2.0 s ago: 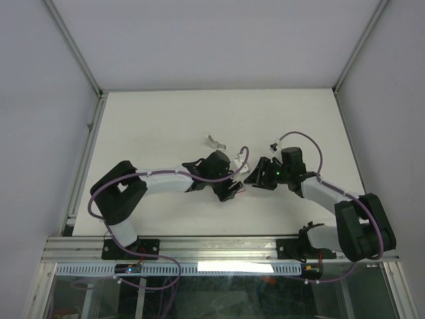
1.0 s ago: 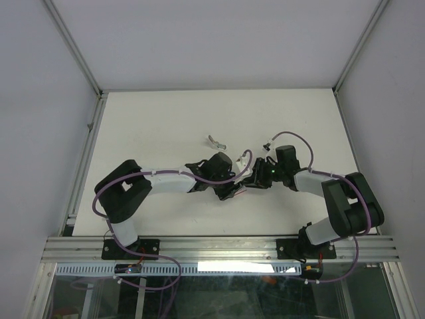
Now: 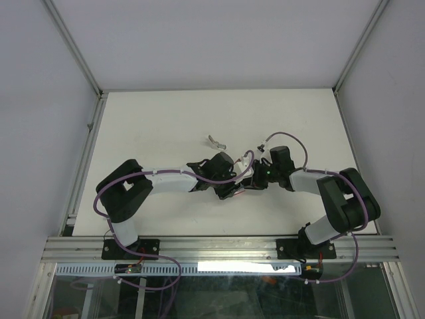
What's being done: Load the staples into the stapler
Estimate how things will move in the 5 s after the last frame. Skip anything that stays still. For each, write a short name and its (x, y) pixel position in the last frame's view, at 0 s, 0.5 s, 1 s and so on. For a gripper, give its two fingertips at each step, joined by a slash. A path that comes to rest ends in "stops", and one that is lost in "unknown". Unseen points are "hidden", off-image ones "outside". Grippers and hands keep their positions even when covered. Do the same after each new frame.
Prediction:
red and white staple box sleeve: (237, 190) (237, 190) (237, 190) (237, 191) (236, 191) (237, 190) (237, 189) (239, 188) (241, 186) (245, 183) (254, 179)
inner tray of staples: hidden hidden hidden hidden (234, 192) (235, 190) (235, 190) (229, 187) (221, 184) (212, 181) (203, 176)
robot's left gripper: (229, 188)/(233, 196) (229, 188)/(233, 196) (230, 188)/(233, 196) (228, 182)/(236, 198) (221, 171)/(236, 175) (220, 190)/(227, 189) (224, 190)/(227, 189) (226, 189)/(228, 189) (224, 187)/(225, 186) (200, 181)/(200, 181) (193, 171)/(200, 172)
robot's right gripper: (237, 185)/(240, 186) (236, 187)/(239, 188) (239, 187)/(241, 188) (241, 188)/(241, 188) (243, 188)/(243, 188) (243, 187)/(243, 187) (243, 187)/(243, 187) (243, 187)/(243, 187) (243, 184)/(243, 184) (249, 182)/(249, 182) (262, 177)/(265, 179)

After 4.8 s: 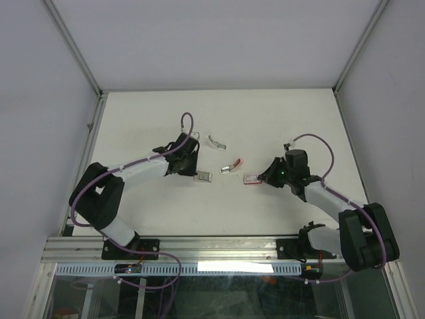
robot's left gripper: (195, 173)/(195, 174) (182, 166)/(203, 169) (145, 125)/(169, 121) (137, 131)/(161, 127) stops
robot's right gripper: (258, 177)/(258, 177) (267, 170)/(277, 175) (227, 163)/(237, 163) (202, 175)/(209, 174) (200, 172)/(205, 172) (204, 173)/(209, 173) (205, 173)/(208, 173) (204, 172)/(206, 172) (202, 172)/(204, 172) stops

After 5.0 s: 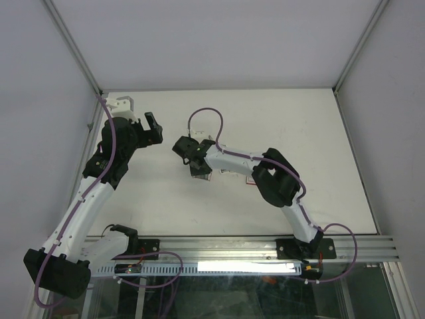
robot's left gripper: (137, 131)/(161, 127) (137, 131)/(161, 127) (137, 131)/(161, 127) (137, 131)/(161, 127) (137, 131)/(161, 127) (159, 135)/(180, 136) (205, 153)/(223, 157) (216, 165)/(232, 170) (219, 163)/(235, 168) (223, 170)/(238, 175) (231, 178)/(245, 183)
robot's right gripper: (199, 172)/(204, 171) (200, 172)/(205, 171) (199, 172)/(205, 171) (200, 173)/(205, 172) (201, 173)/(203, 172) (203, 167)/(204, 167) (240, 157)/(242, 157) (251, 162)/(253, 162) stops

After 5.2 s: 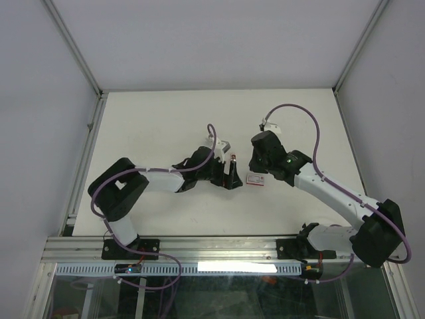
robot's left gripper: (227, 177)/(242, 183) (177, 129)/(195, 128) (143, 127)/(164, 124) (141, 126)/(163, 123) (141, 126)/(163, 123) (141, 126)/(163, 123) (141, 126)/(163, 123) (141, 126)/(163, 124) (150, 139)/(169, 135) stops
robot's right gripper: (251, 164)/(253, 164) (240, 170)/(242, 170) (233, 168)/(235, 167) (233, 166)/(235, 166) (234, 168)/(236, 168) (234, 169)/(236, 168) (233, 169)/(237, 169) (233, 168)/(238, 168) (216, 159)/(221, 158) (200, 171)/(205, 170) (203, 175)/(209, 174)

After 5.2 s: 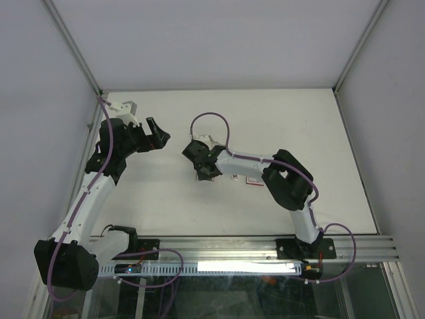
robot's left gripper: (149, 138)/(169, 135) (149, 138)/(169, 135) (149, 138)/(169, 135) (151, 139)/(170, 136) (188, 146)/(205, 143) (213, 153)/(229, 148) (213, 148)/(230, 144) (215, 143)/(232, 140) (185, 128)/(201, 122) (151, 116)/(169, 110) (146, 120)/(166, 116)
robot's right gripper: (204, 176)/(210, 174) (206, 175)/(209, 174) (207, 174)/(209, 174) (203, 155)/(205, 155) (229, 137)/(231, 137) (240, 137)/(242, 137) (242, 136)/(244, 136) (242, 138)/(244, 138) (231, 139)/(233, 139) (220, 140)/(222, 140) (220, 140)/(222, 140)

